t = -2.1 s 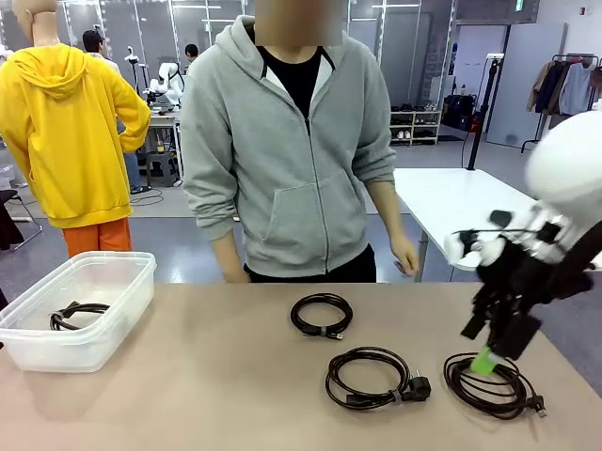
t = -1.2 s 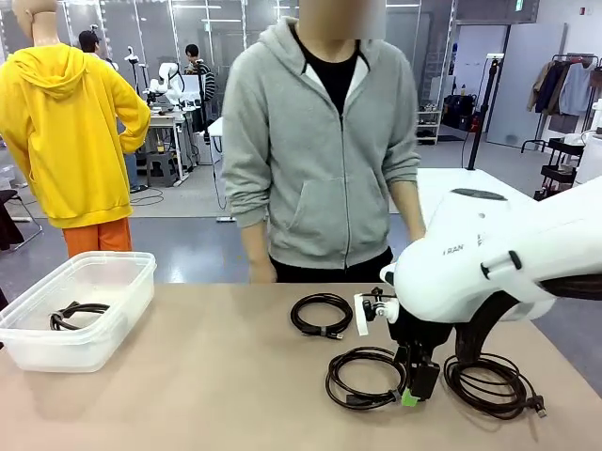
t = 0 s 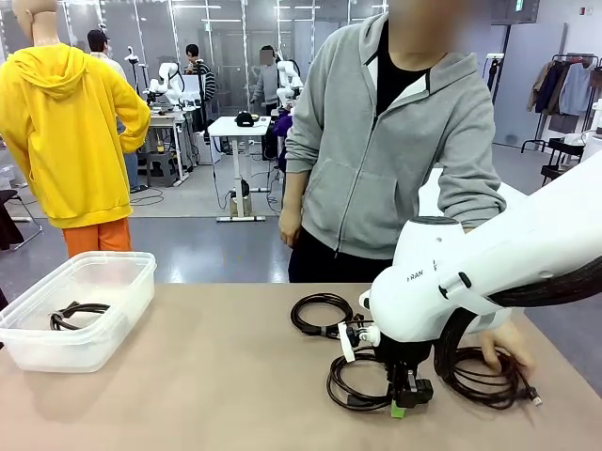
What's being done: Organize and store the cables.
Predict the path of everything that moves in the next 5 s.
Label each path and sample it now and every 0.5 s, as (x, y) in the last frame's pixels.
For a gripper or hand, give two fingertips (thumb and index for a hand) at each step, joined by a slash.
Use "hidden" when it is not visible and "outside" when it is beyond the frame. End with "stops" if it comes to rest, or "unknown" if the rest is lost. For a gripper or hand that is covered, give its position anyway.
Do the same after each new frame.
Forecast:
coiled black power cord: (377, 380) (387, 373) (379, 326) (350, 322) (320, 318) (268, 317) (232, 335) (215, 365) stops
coiled black cable with angled plug: (487, 378) (471, 328) (468, 256) hidden hidden (344, 178) (343, 179) (340, 180) (350, 180) (356, 182) (355, 188)
hand on the left: (296, 239)/(292, 249) (296, 247)/(292, 257) (313, 258)/(309, 270) (323, 222)/(324, 231) (333, 185)/(338, 193) (338, 168)/(344, 176) (339, 167)/(344, 176) (337, 166)/(344, 176) (343, 171)/(349, 178) (347, 175)/(352, 181) (347, 177)/(351, 185)
hand on the right: (497, 366)/(525, 374) (498, 321)/(512, 330) (478, 258)/(489, 264) (430, 222)/(435, 230) (381, 186)/(381, 195) (356, 171)/(351, 180) (350, 172)/(345, 179) (346, 173)/(344, 179) (358, 172)/(355, 180) (369, 171)/(364, 181) (375, 173)/(369, 185)
robot's left gripper: outside outside outside outside outside outside outside outside outside outside (39, 328)/(71, 299)
robot's right gripper: (396, 411)/(396, 411) (394, 394)/(396, 402) (377, 328)/(377, 335) (378, 333)/(378, 339) (354, 323)/(353, 330) (262, 314)/(260, 321) (220, 336)/(218, 343) (216, 364)/(208, 385) (218, 357)/(207, 387) (253, 313)/(240, 345) (324, 279)/(317, 311)

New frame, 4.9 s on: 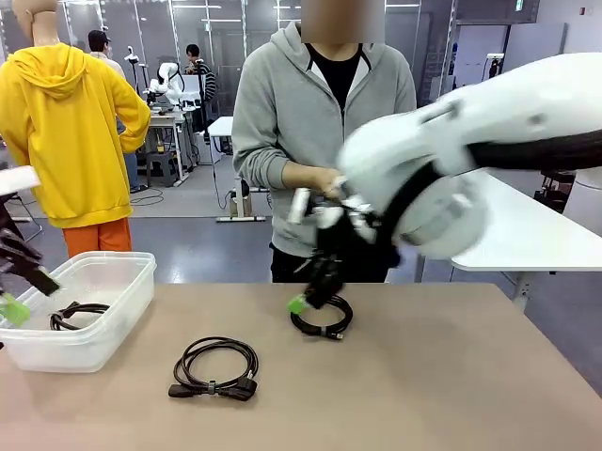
coiled black power cord: (215, 369) (215, 369) (215, 369) (215, 369) (215, 369) (215, 369) (215, 369) (215, 369) (216, 364) (212, 344) (207, 325)
coiled black cable with angled plug: (352, 191) (367, 176) (363, 175) (360, 174) (357, 173) (353, 172) (349, 172) (347, 179) (367, 178) (402, 176) (438, 175)
hand on the left: (347, 178)/(350, 186) (344, 175)/(356, 182) (350, 168)/(359, 175) (356, 160)/(363, 168) (361, 153)/(367, 162) (359, 153)/(363, 162) (357, 153)/(358, 162) (355, 163)/(357, 170) (372, 170)/(376, 175) (405, 195)/(411, 198) (439, 219)/(446, 220)
hand on the right: (373, 173)/(369, 185) (382, 175)/(371, 183) (376, 167)/(370, 176) (370, 158)/(369, 168) (364, 150)/(368, 161) (362, 151)/(363, 161) (359, 152)/(357, 161) (356, 160)/(357, 168) (379, 167)/(375, 178) (412, 165)/(408, 175) (446, 163)/(440, 173)
robot's left gripper: (23, 319)/(54, 291) (109, 365)/(140, 334) (164, 402)/(190, 367) (170, 400)/(195, 366) (181, 401)/(201, 366) (193, 408)/(206, 370) (208, 398)/(215, 374) (212, 397)/(215, 384) (211, 385)/(213, 378) (192, 335)/(196, 329) (194, 322)/(198, 316)
robot's right gripper: (302, 279)/(293, 310) (406, 284)/(403, 319) (472, 271)/(467, 292) (477, 275)/(473, 298) stops

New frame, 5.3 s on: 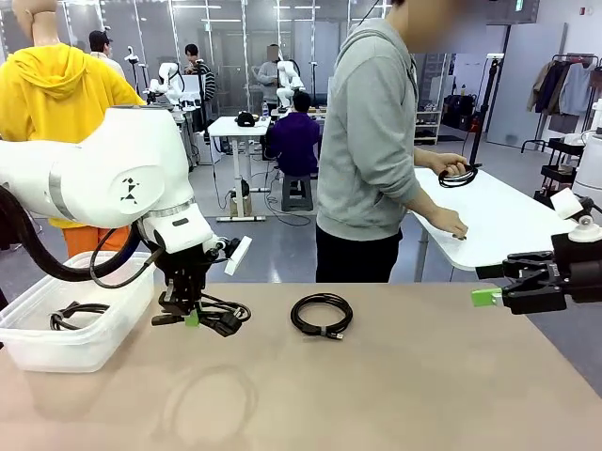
coiled black power cord: (204, 313) (146, 290) (88, 268) (62, 262) (79, 283) (84, 301) (82, 305) stops
coiled black cable with angled plug: (459, 175) (434, 179) (410, 183) (381, 188) (352, 194) (338, 194) (347, 185) (361, 177) (370, 171) (379, 168) (378, 170)
hand on the left: (459, 234)/(467, 234) (439, 204)/(446, 207) (419, 173)/(425, 180) (393, 160)/(400, 169) (361, 168)/(367, 177) (342, 168)/(347, 177) (351, 157)/(356, 166) (363, 147)/(369, 156) (373, 142)/(379, 151) (380, 138)/(387, 147) (380, 138)/(387, 145)
hand on the right: (466, 162)/(460, 172) (446, 163)/(443, 174) (426, 165)/(425, 176) (401, 168)/(401, 179) (369, 171)/(367, 182) (348, 170)/(347, 179) (357, 163)/(359, 172) (370, 154)/(372, 164) (381, 146)/(379, 156) (388, 141)/(385, 149) (387, 140)/(384, 149)
robot's left gripper: (193, 322)/(197, 316) (165, 294)/(169, 288) (72, 270)/(77, 264) (33, 276)/(39, 270) (68, 292)/(72, 286) (69, 310)/(87, 285) (67, 310)/(87, 280) (68, 313)/(87, 283) (68, 313)/(87, 283) (68, 313)/(87, 283) (78, 291)/(94, 262)

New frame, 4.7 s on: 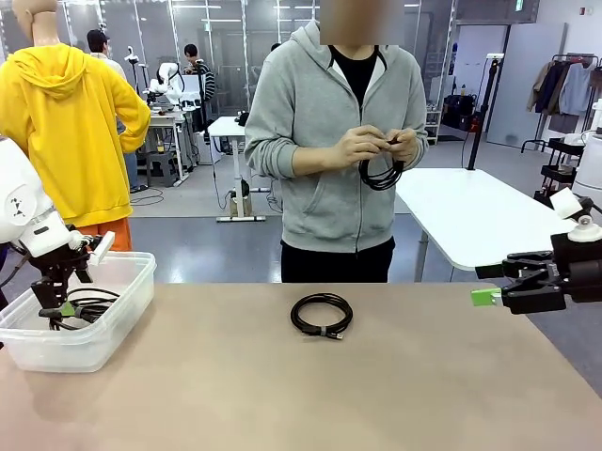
hand on the left: (382, 137)/(389, 146) (379, 138)/(385, 145) (377, 139)/(382, 145) (375, 139)/(380, 146) (375, 134)/(381, 142) (377, 133)/(382, 140) (376, 134)/(381, 142) (375, 133)/(379, 141) (375, 138)/(380, 146) (371, 142)/(376, 148) (368, 145)/(373, 149)
hand on the right: (389, 139)/(388, 148) (386, 140)/(381, 149) (383, 141)/(380, 150) (381, 142)/(378, 150) (380, 138)/(378, 146) (381, 137)/(379, 144) (381, 138)/(378, 148) (380, 137)/(379, 145) (381, 141)/(378, 152) (376, 145)/(374, 156) (373, 142)/(373, 152)
robot's left gripper: (68, 313)/(87, 283) (78, 270)/(90, 243) (42, 270)/(45, 250) outside stops
robot's right gripper: (477, 274)/(473, 297) (477, 274)/(473, 297) (477, 274)/(473, 297) (477, 274)/(473, 297) (477, 274)/(473, 297) (476, 273)/(472, 296) (409, 252)/(405, 284) (366, 282)/(365, 313) (339, 307)/(337, 338) (330, 315)/(328, 344) (330, 321)/(328, 348)

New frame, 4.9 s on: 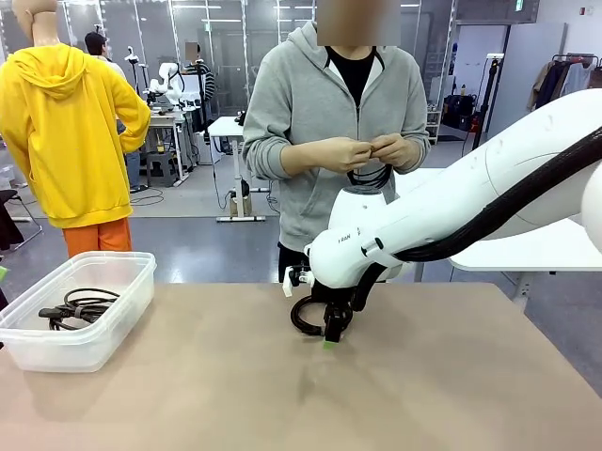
coiled black USB extension cable: (322, 316) (322, 316) (322, 316) (321, 317) (320, 314) (323, 298) (324, 295) (309, 309) (276, 340) (242, 368) (229, 381)
coiled black cable with angled plug: (371, 169) (370, 169) (371, 167) (373, 164) (373, 164) hidden (378, 158) (378, 160) (376, 162) (381, 165) hidden
hand on the left: (368, 145)/(373, 148) (369, 145)/(374, 149) (370, 144)/(376, 147) (372, 140)/(377, 143) (371, 138)/(377, 142) (370, 139)/(376, 143) (371, 139)/(376, 143) (374, 138)/(380, 142) (377, 141)/(382, 148) (378, 140)/(380, 160) (375, 162)/(377, 181)
hand on the right: (373, 142)/(373, 152) (374, 141)/(374, 151) (375, 139)/(376, 148) (376, 136)/(378, 144) (378, 135)/(379, 143) (381, 131)/(382, 138) (381, 129)/(381, 136) (381, 129)/(380, 137) (382, 137)/(382, 144) (394, 143)/(389, 153) (409, 167)/(402, 177)
robot's right gripper: (330, 321)/(328, 348) (330, 321)/(328, 347) (327, 339)/(327, 342) (325, 334)/(324, 341) (324, 332)/(323, 336) (324, 308)/(323, 312) (325, 311)/(323, 315) (317, 314)/(315, 319) (275, 363)/(273, 369) (230, 396)/(227, 402) (225, 391)/(213, 416)

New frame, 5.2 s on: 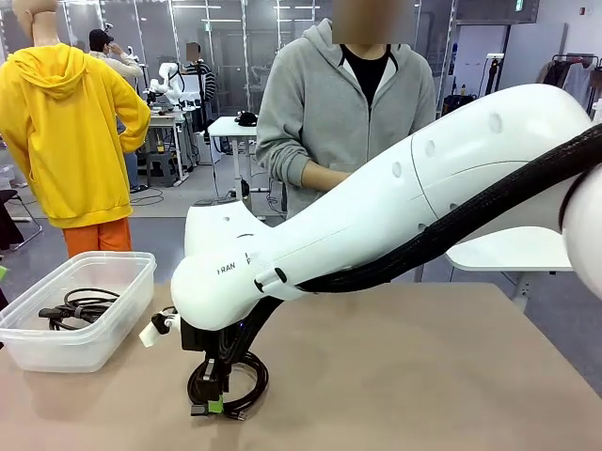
coiled black cable with angled plug: hidden hidden (421, 285) (429, 309) (436, 334) (443, 358) stops
hand on the left: (372, 179)/(376, 192) (311, 232)/(308, 245) (294, 250)/(289, 263) (289, 261)/(283, 274) (283, 271)/(278, 286) (277, 282)/(272, 297) (282, 282)/(277, 296) (278, 276)/(273, 288) (282, 266)/(278, 276) (291, 266)/(288, 277) (260, 265)/(256, 276)
hand on the right: (414, 181)/(407, 192) (421, 236)/(420, 249) (428, 277)/(439, 287) (421, 272)/(432, 281) (415, 266)/(424, 276) (408, 260)/(417, 271) (397, 267)/(401, 277) (392, 271)/(394, 281) (392, 269)/(393, 279) (392, 268)/(392, 277) (358, 270)/(358, 280)
robot's left gripper: (0, 278)/outside (0, 278)/outside (45, 302)/(50, 281) (116, 347)/(129, 316) (163, 393)/(181, 353) (197, 390)/(207, 351) (197, 388)/(207, 349) (200, 395)/(210, 356) (210, 426)/(221, 383) (213, 432)/(223, 387) (215, 430)/(224, 389)
robot's right gripper: (225, 383)/(209, 418) (244, 365)/(226, 401) (292, 341)/(276, 381) (340, 312)/(326, 347) (397, 282)/(394, 313) (464, 293)/(464, 324) (458, 289)/(458, 321) (463, 287)/(464, 319) (519, 287)/(525, 320) (536, 288)/(542, 321) (534, 288)/(541, 321)

